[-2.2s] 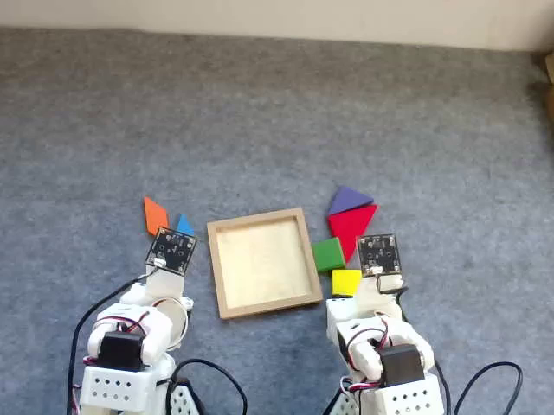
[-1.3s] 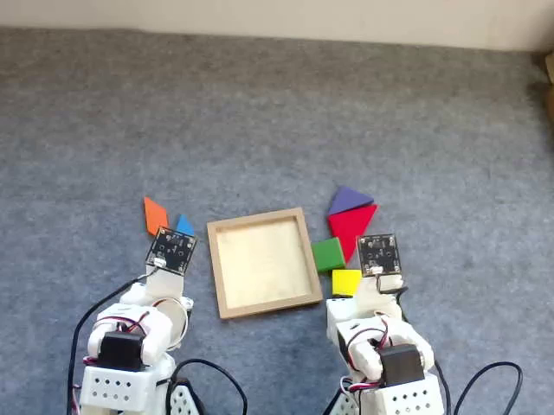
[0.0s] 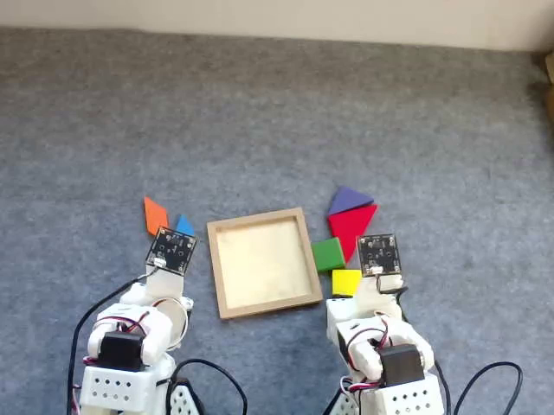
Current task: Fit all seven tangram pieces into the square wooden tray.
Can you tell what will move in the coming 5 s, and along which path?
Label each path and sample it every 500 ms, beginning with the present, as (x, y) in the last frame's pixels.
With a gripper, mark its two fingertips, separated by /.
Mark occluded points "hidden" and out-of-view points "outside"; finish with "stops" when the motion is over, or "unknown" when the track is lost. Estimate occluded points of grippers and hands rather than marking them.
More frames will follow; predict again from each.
red large triangle: (351, 228) (351, 228) (351, 228) (351, 228) (351, 228) (351, 228) (351, 228) (351, 230) (351, 232) (352, 232) (357, 238)
right gripper: (364, 285)/(372, 285) (362, 274)/(370, 272) (360, 262)/(368, 259) (365, 251)/(375, 252) (364, 228)/(377, 232) (345, 214)/(375, 220) (327, 219)/(375, 226) (328, 220)/(378, 230) (328, 222)/(381, 233) (329, 223)/(376, 233) (331, 229)/(379, 235)

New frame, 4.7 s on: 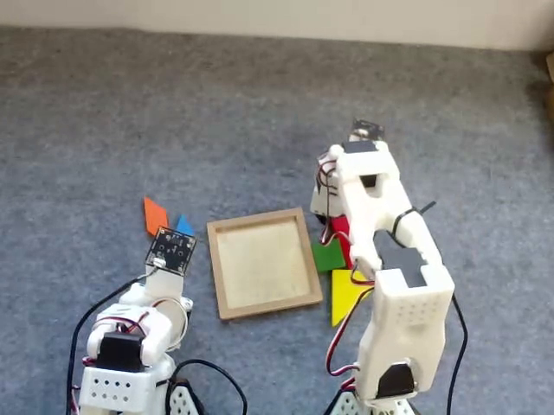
red large triangle: (353, 233) (359, 242) (365, 244) stops
yellow large triangle: (351, 289) (351, 300) stops
right gripper: (330, 223)/(375, 232) (332, 233)/(383, 238) (338, 236)/(388, 241) (340, 238)/(391, 243) (342, 239)/(392, 245) (342, 241)/(394, 246) (340, 241)/(396, 246) (337, 243)/(396, 246) (334, 247)/(391, 245) (335, 244)/(392, 243) (336, 238)/(393, 242)

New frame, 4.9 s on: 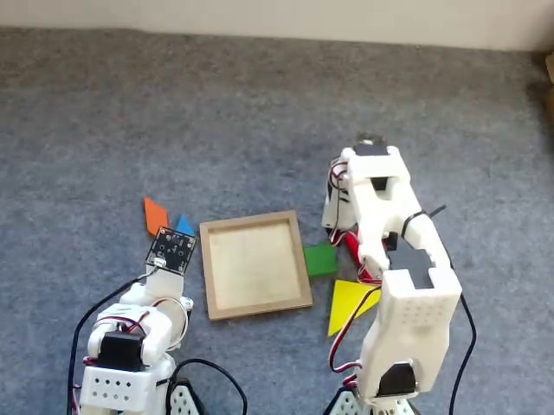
red large triangle: (366, 245) (365, 243) (364, 244) (360, 261) (359, 261) (358, 261) (357, 260) (358, 260) (359, 255) (358, 244) (313, 250)
right gripper: (336, 239)/(393, 242) (336, 233)/(395, 241) (338, 232)/(389, 237) (345, 235)/(381, 238) (346, 237)/(381, 233) (341, 254)/(379, 244) (335, 271)/(377, 256) (337, 275)/(377, 256) (338, 269)/(377, 251) (336, 256)/(376, 241) (293, 259)/(331, 245)

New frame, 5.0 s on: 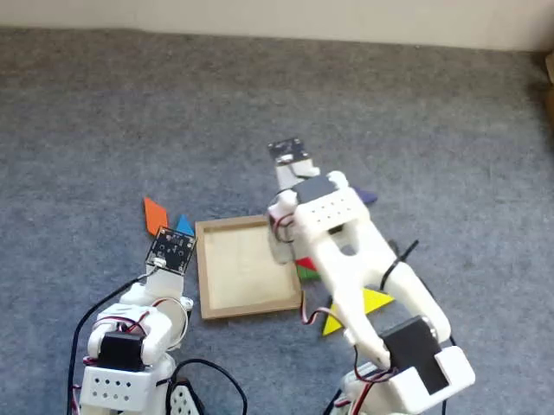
red large triangle: (313, 250) (301, 255) (290, 260) (280, 264) stops
right gripper: (293, 259)/(331, 245) (281, 263)/(319, 252) (269, 267)/(308, 260) (259, 271)/(299, 265) (257, 271)/(303, 258) (266, 262)/(319, 249) (289, 252)/(339, 244) (311, 248)/(358, 251) (321, 259)/(365, 274) (326, 268)/(366, 291) (329, 277)/(367, 306)

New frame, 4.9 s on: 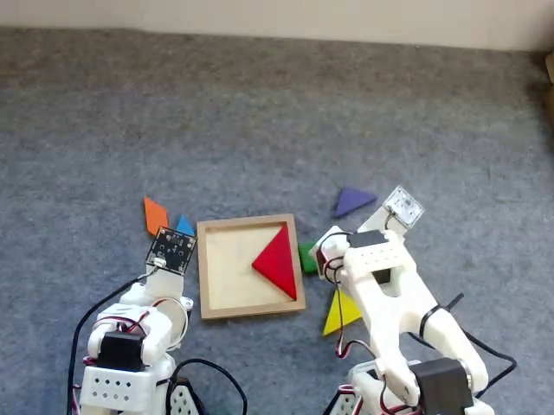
yellow large triangle: (351, 304) (351, 304) (351, 304) (351, 304) (352, 305) (356, 303) (356, 289) (354, 273) (353, 257) (320, 233) (273, 211)
right gripper: (329, 276)/(367, 305) (331, 280)/(367, 309) (332, 284)/(368, 312) (336, 286)/(369, 312) (337, 288)/(369, 311) (342, 289)/(372, 311) (340, 279)/(372, 297) (337, 266)/(371, 279) (334, 253)/(370, 260) (305, 239)/(335, 229) (269, 227)/(287, 197)

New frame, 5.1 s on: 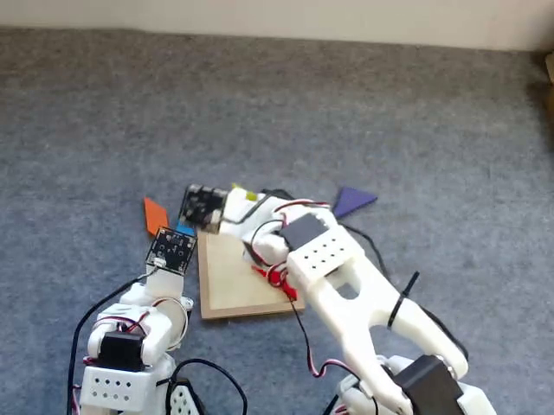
yellow large triangle: (259, 209) (237, 235) (229, 223) hidden hidden (234, 233) (240, 236) (249, 239) stops
right gripper: (261, 227)/(273, 193) (243, 252)/(245, 214) (230, 241)/(232, 204) (230, 245)/(235, 188) (234, 242)/(259, 205) (236, 244)/(277, 224) (236, 257)/(272, 235) (253, 254)/(284, 230) (280, 246)/(314, 227) (313, 238)/(351, 228) (310, 259)/(347, 248)

